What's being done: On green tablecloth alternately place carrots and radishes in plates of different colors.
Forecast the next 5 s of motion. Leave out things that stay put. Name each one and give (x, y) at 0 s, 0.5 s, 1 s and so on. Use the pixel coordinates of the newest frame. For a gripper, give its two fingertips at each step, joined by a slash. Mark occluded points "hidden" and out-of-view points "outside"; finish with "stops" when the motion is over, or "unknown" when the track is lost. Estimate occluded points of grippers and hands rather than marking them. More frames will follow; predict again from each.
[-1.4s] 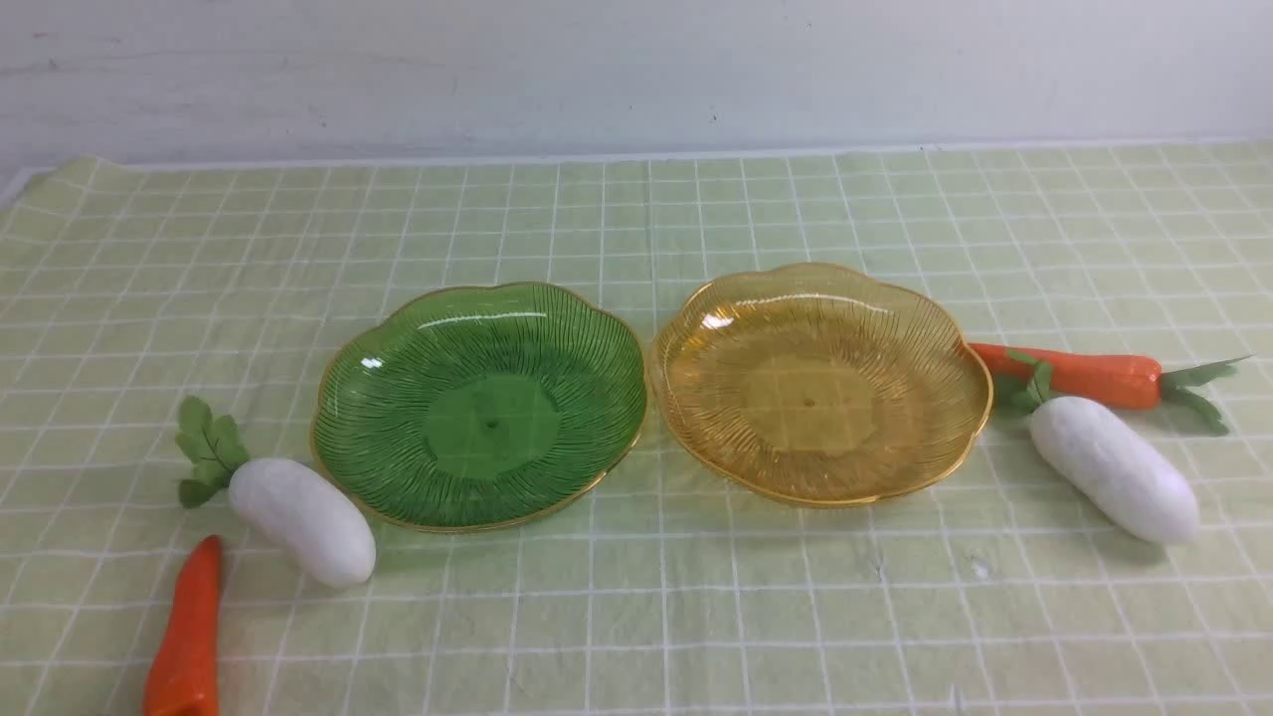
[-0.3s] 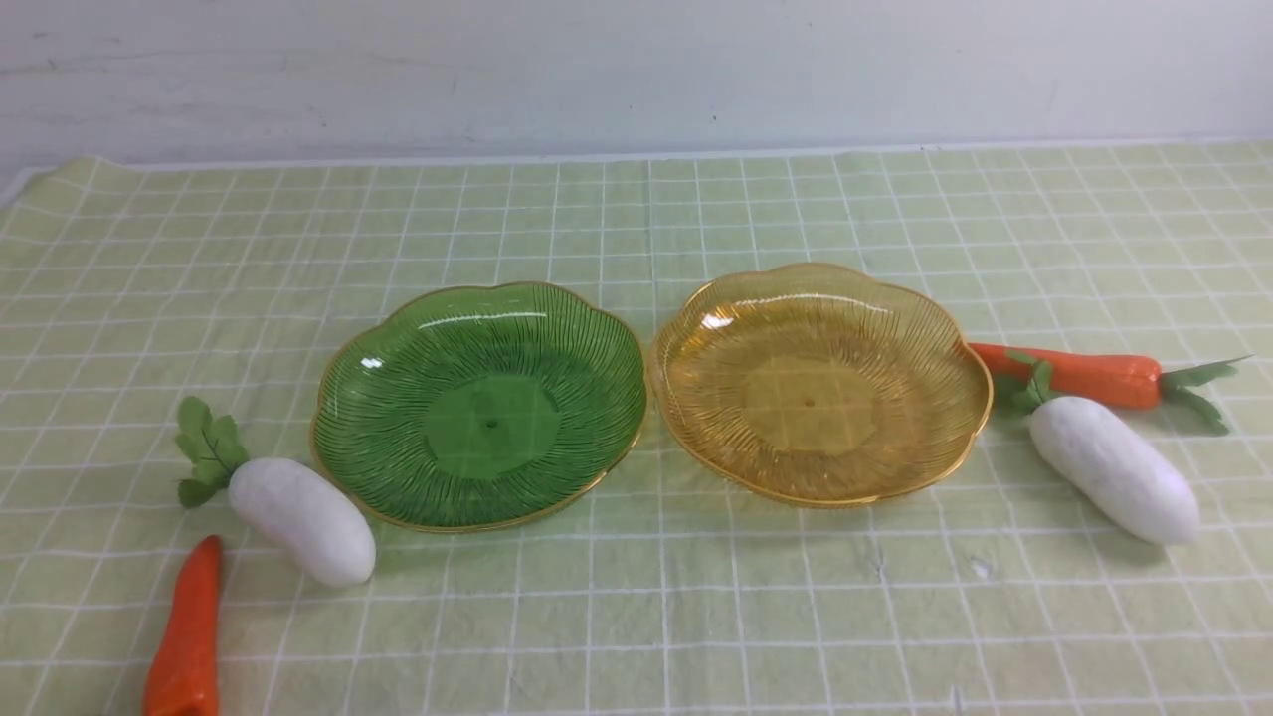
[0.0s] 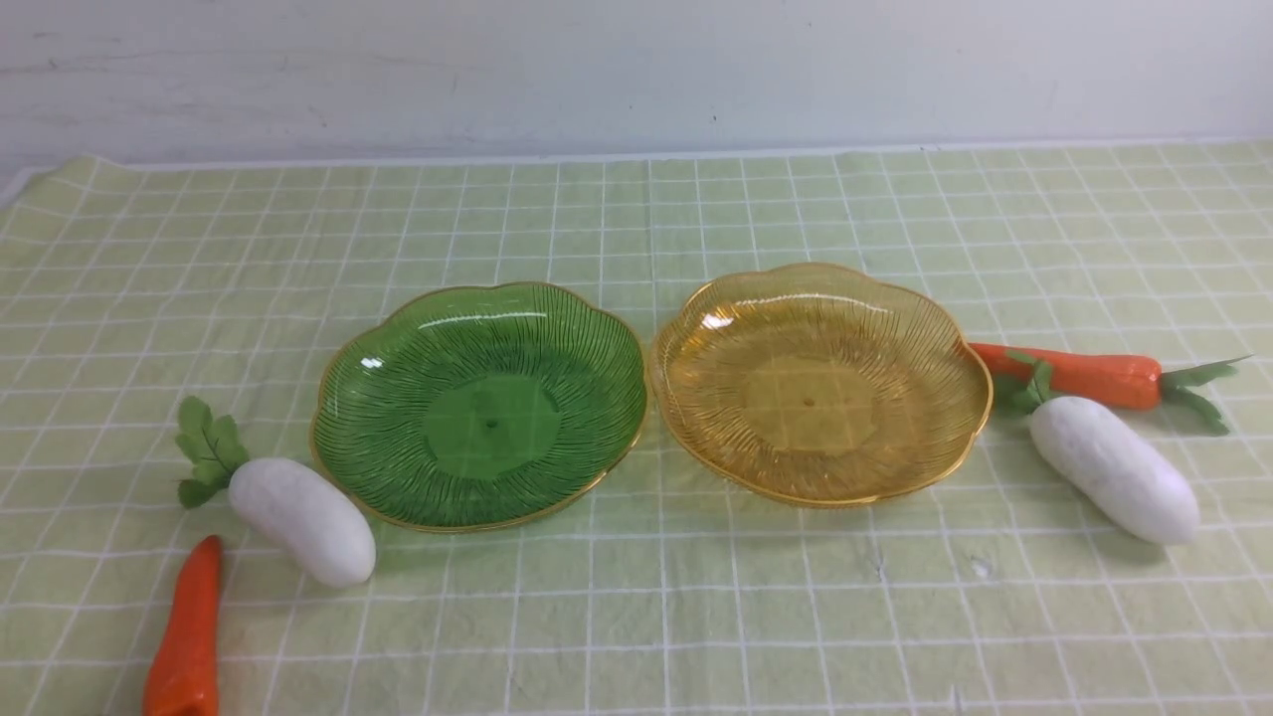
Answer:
white radish with green leaves: (1108, 461) (1108, 461) (1108, 461) (1108, 461) (1108, 461) (1108, 461) (1108, 461) (1114, 459) (1092, 364) (899, 318) (841, 406)
robot's left gripper: outside outside (112, 659)/(112, 659) outside (322, 663)/(322, 663) (336, 654)/(361, 651) stops
robot's right gripper: outside outside outside outside outside (1207, 467)/(1244, 466) (1105, 479)/(1203, 457) (1105, 513)/(1180, 495) (1058, 405)/(1137, 407) (874, 362)/(935, 368) (849, 394)/(928, 400)

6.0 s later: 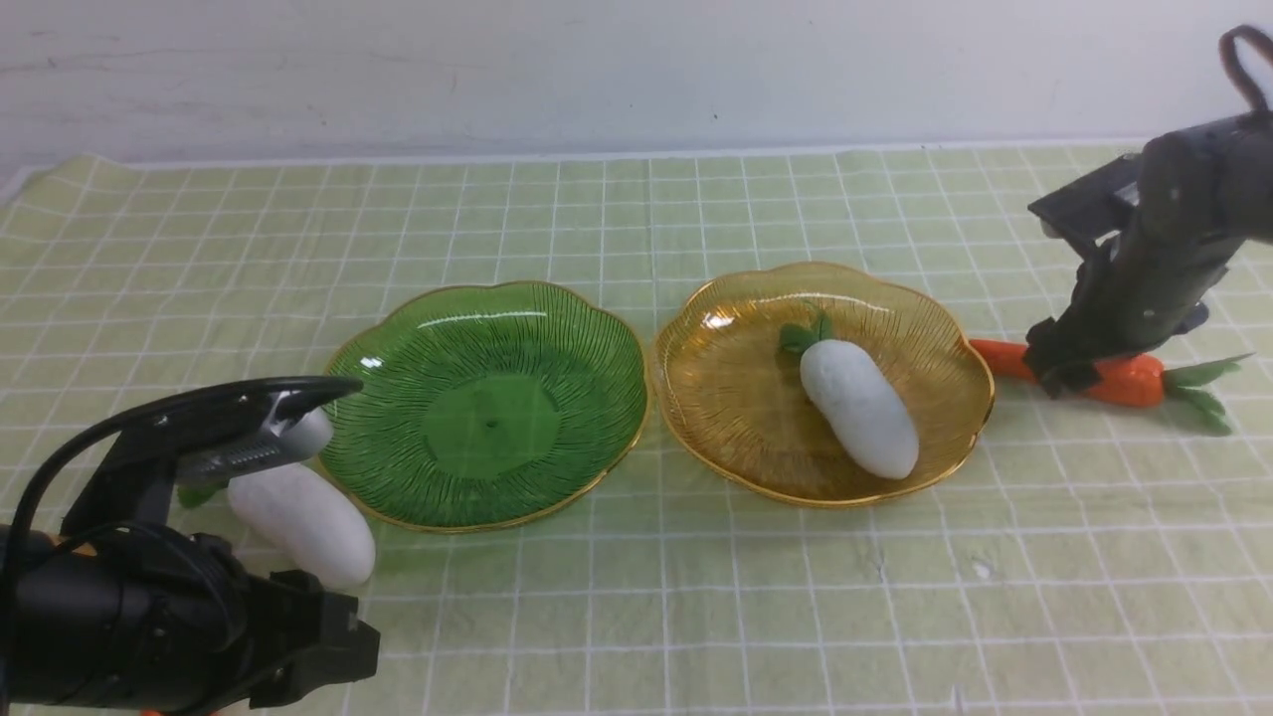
orange carrot with green leaves: (1104, 380) (1121, 391) (1146, 398) (1024, 404) (802, 411) (580, 419) (493, 422) stops
orange carrot with green leaves: (185, 652) (185, 652) (185, 652) (185, 652) (185, 652) (185, 652) (185, 652) (185, 652) (181, 652) (159, 597) (229, 461)
robot's left gripper: (328, 659)/(370, 654) (328, 659)/(370, 654) (329, 661)/(370, 655) (329, 661)/(370, 655) (329, 659)/(370, 653) (328, 658)/(370, 653) (290, 645)/(334, 638) (119, 628)/(186, 614) (116, 663)/(209, 648) (98, 691)/(159, 683) (222, 434)/(276, 415)
robot's right gripper: (1054, 393)/(1119, 356) (1087, 415)/(1138, 379) (1120, 422)/(1159, 394) (1090, 254)/(1144, 243) (640, 285)/(684, 286) (488, 373)/(555, 340) (641, 282)/(688, 245) (866, 257)/(866, 257) (1110, 627)/(1111, 627) (1124, 654)/(1125, 654) (1089, 573)/(1089, 573)

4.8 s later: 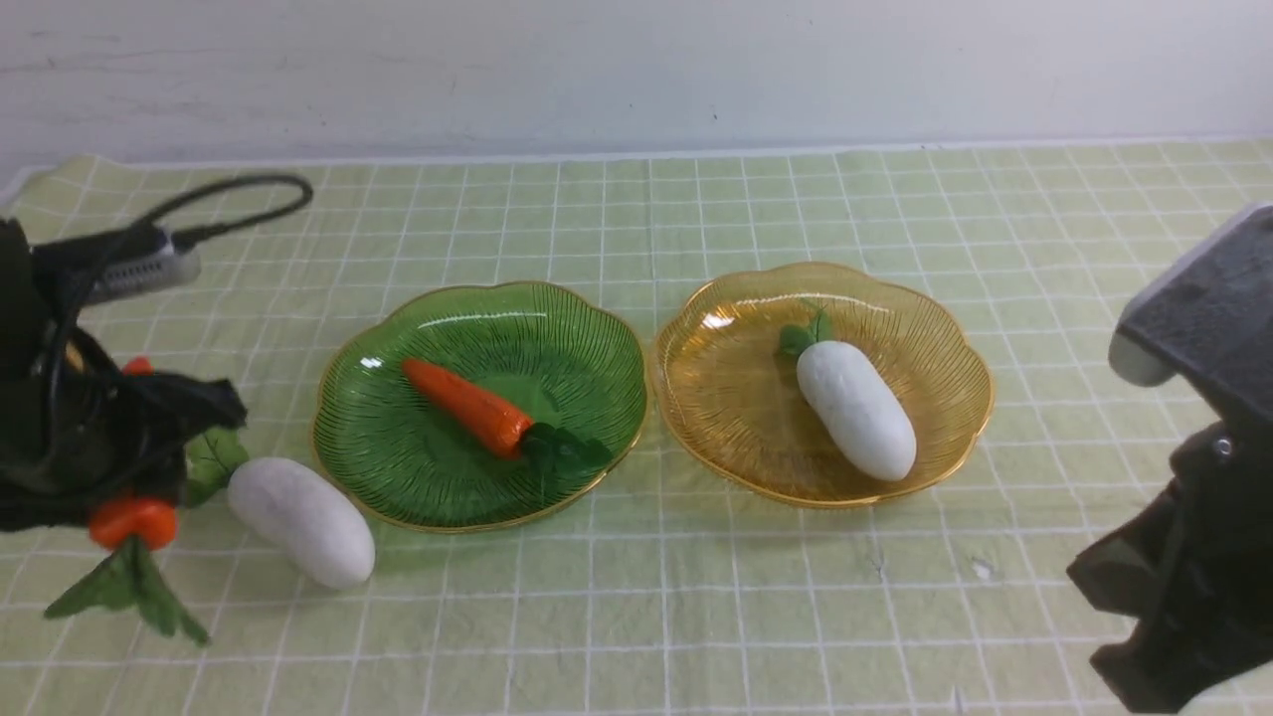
orange carrot with green leaves: (131, 513) (372, 440) (424, 435) stops
white radish with green leaves: (282, 505) (282, 505) (282, 505) (284, 507) (289, 511) (290, 512) (269, 521) (310, 438) (524, 325) (735, 381) (749, 375)
robot's left gripper: (112, 502)/(174, 484) (350, 376)/(408, 349) (245, 407)/(327, 369) (236, 507)/(308, 455) (233, 506)/(306, 456) (213, 508)/(292, 460) (224, 525)/(299, 481) (175, 404)/(249, 380) (554, 265)/(619, 248) (698, 344)/(770, 329) (688, 209)/(766, 195)
robot's right gripper: (1093, 578)/(1094, 578) (1084, 577)/(1084, 577) (1088, 586)/(1089, 586) (1088, 589)/(1088, 589) (1088, 589)/(1088, 589) (1087, 590)/(1087, 590) (1079, 600)/(1079, 600) (1079, 601)/(1079, 601) (1077, 600)/(1077, 600) (1077, 599)/(1077, 599) (1206, 588)/(1206, 588)

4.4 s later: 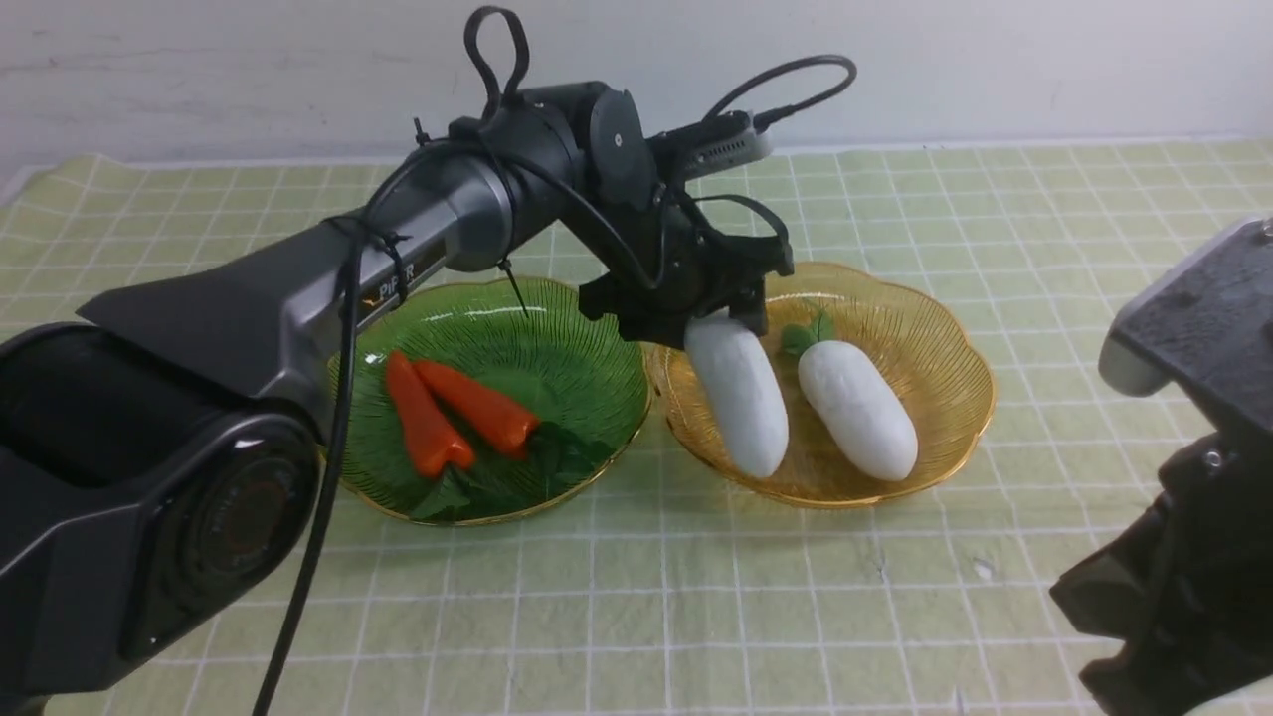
white radish with green leaves: (732, 382) (746, 376) (761, 371) stops
robot's left gripper: (699, 341)/(762, 328) (697, 251)/(780, 234) (673, 188)/(702, 186) (677, 208)/(677, 208) outside outside outside (182, 315)/(182, 315) (90, 512)/(90, 512) (190, 611)/(190, 611) (187, 691)/(187, 691)
robot's right gripper: (1077, 600)/(1077, 600) (1123, 586)/(1123, 586) outside outside outside outside outside stops

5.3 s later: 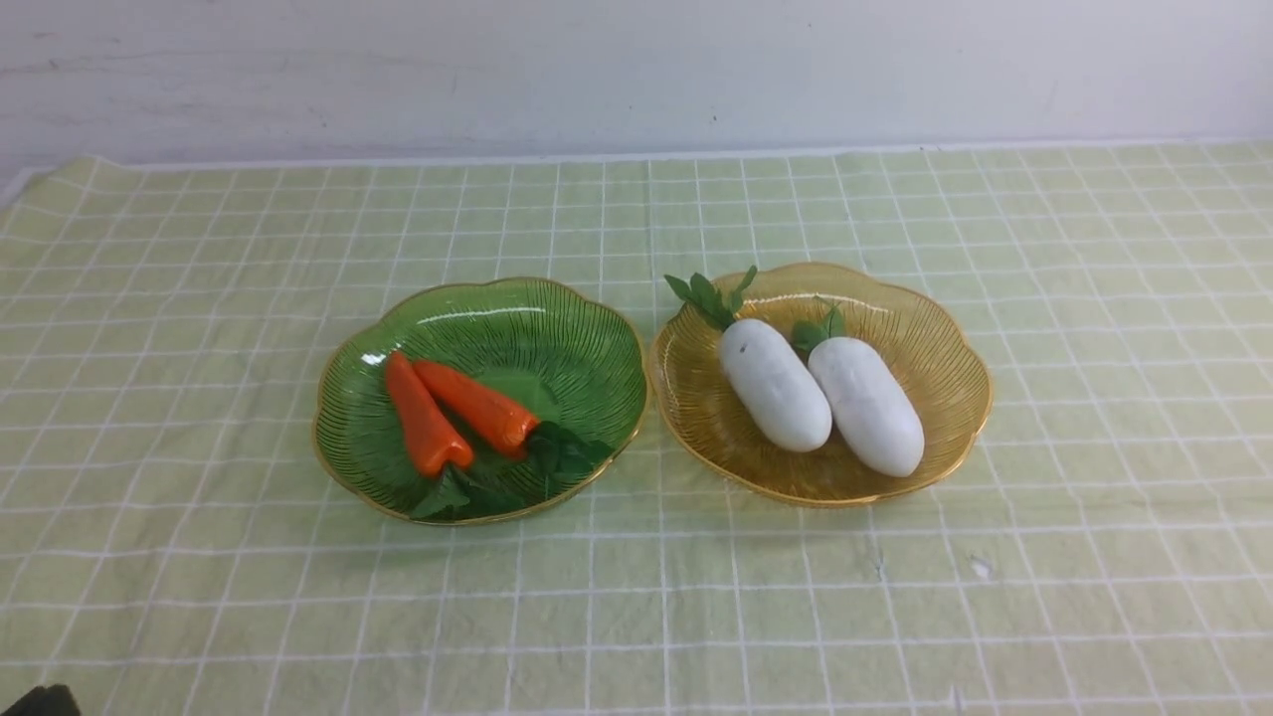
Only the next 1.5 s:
robot's left gripper: (65, 709)/(65, 709) outside outside outside

